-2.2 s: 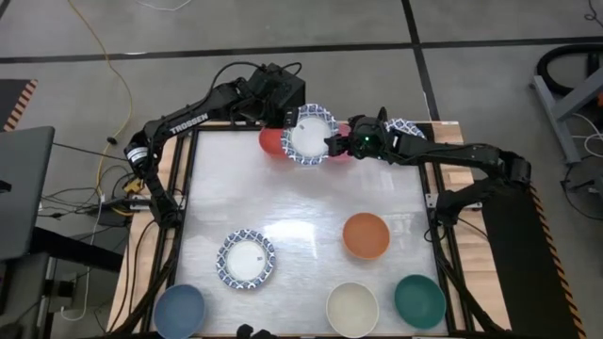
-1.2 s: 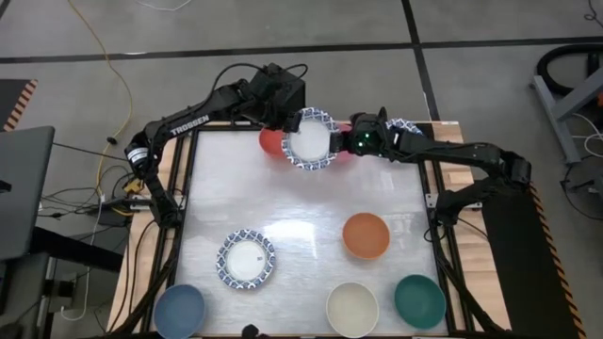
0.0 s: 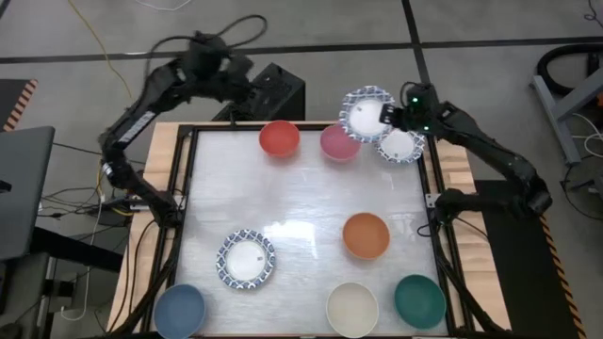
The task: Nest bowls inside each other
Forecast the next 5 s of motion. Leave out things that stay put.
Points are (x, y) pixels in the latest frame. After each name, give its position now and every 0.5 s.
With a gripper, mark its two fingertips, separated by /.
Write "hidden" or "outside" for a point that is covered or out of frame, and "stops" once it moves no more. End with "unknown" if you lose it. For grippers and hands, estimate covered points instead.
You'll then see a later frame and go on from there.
blue patterned paper plate: (368, 114) (382, 111) (398, 117) (403, 129) (407, 134) (404, 137) stops
robot's left gripper: (266, 90)/(275, 97) (232, 78)/(241, 86) (232, 92)/(241, 102) stops
robot's right gripper: (389, 118)/(389, 118) (403, 117)/(403, 117) (413, 133)/(413, 133) (411, 147)/(411, 147) (414, 151)/(414, 151) (409, 154)/(409, 154) (405, 155)/(405, 155) (404, 154)/(405, 157) (403, 149)/(404, 157) (401, 142)/(403, 153) (401, 142)/(404, 153)

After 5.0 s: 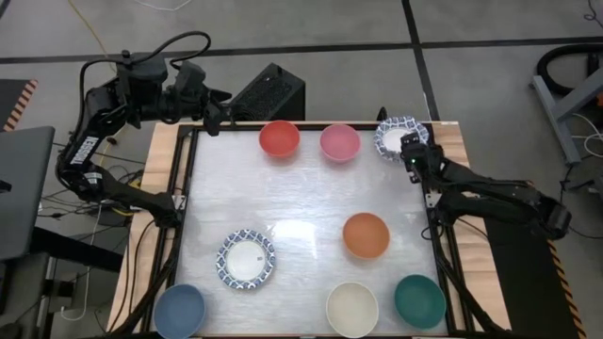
blue patterned paper plate: (246, 259) (246, 259) (246, 259) (246, 259) (246, 259) (246, 259) (246, 259) (246, 259) (248, 257) (266, 243) (284, 221)
robot's left gripper: (233, 96)/(242, 106) (234, 107)/(241, 118) (224, 146)/(231, 159) (222, 170)/(230, 185) (230, 208)/(239, 221) (228, 222)/(237, 233) (230, 235)/(238, 245) (232, 242)/(237, 248) (236, 243)/(236, 243) (253, 231)/(253, 231) (270, 208)/(270, 208)
robot's right gripper: (401, 142)/(404, 153) (395, 148)/(398, 157) (376, 159)/(383, 162) (365, 177)/(370, 175) (359, 179)/(365, 178) (358, 181)/(363, 180) (358, 181)/(363, 180) stops

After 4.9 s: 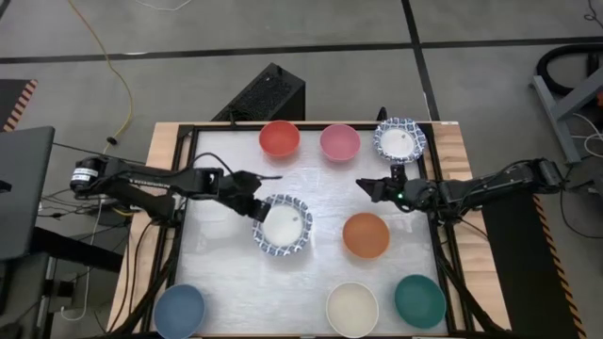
blue patterned paper plate: (283, 225) (288, 206) (294, 188) (297, 179) (297, 179) (297, 176) (298, 172) (304, 156) (323, 131) (355, 126) (388, 127)
robot's left gripper: (267, 213)/(267, 213) (274, 194)/(274, 194) (275, 180)/(275, 180) (278, 174)/(278, 174) (277, 173)/(277, 173) (276, 168)/(278, 169) (273, 166)/(282, 167) stops
robot's right gripper: (357, 179)/(361, 178) (351, 166)/(357, 163) (332, 165)/(340, 162) (320, 174)/(328, 170) (320, 175)/(325, 173) (319, 176)/(320, 176) (321, 173)/(322, 173) (325, 157)/(325, 158) (342, 135)/(342, 135) (383, 127)/(383, 127) (408, 135)/(408, 135)

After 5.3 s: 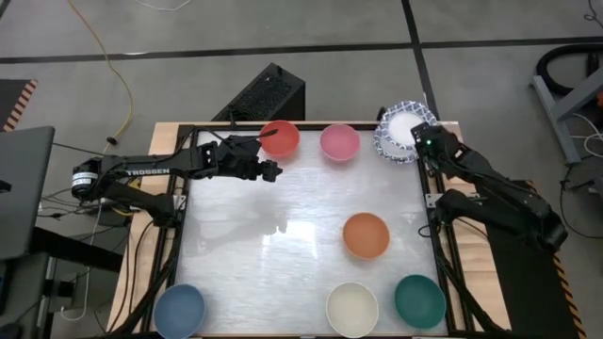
blue patterned paper plate: (408, 127) (409, 133) (403, 135) (404, 134) (404, 134) (403, 135) (402, 136) stops
robot's right gripper: (415, 143)/(415, 143) (415, 148)/(415, 148) (410, 148)/(410, 148) (409, 144)/(409, 144) (410, 154)/(410, 154) (410, 155)/(410, 155) (407, 155)/(407, 155) (404, 153)/(405, 155) (404, 148)/(405, 153) (404, 147)/(405, 155) (401, 152)/(404, 160)

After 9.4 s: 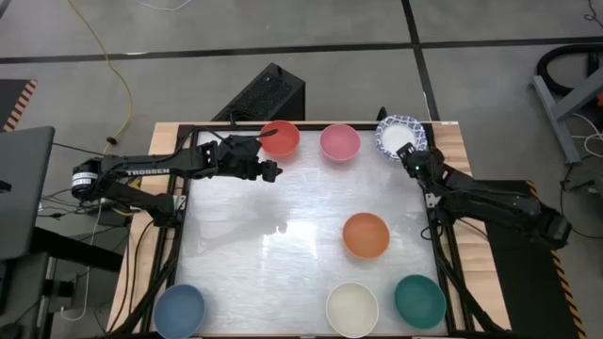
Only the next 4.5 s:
red bowl: (279, 138) (279, 138) (279, 138) (279, 138) (279, 138) (279, 138) (279, 140) (271, 146) (297, 150) (307, 171)
robot's left gripper: (274, 169)/(283, 171) (274, 169)/(283, 171) (274, 167)/(282, 173) (268, 160)/(275, 170) (274, 156)/(279, 168) (282, 151)/(285, 163) (279, 161)/(280, 164) (277, 167)/(277, 167) (295, 174)/(295, 174) (296, 193)/(296, 193)
robot's right gripper: (403, 154)/(405, 157) (398, 150)/(400, 154) (375, 144)/(377, 145) (362, 166)/(362, 165) (360, 169)/(361, 168) (360, 173)/(360, 172) (360, 172)/(361, 171) (361, 171)/(362, 171) (362, 175)/(364, 175) (368, 166)/(370, 166)

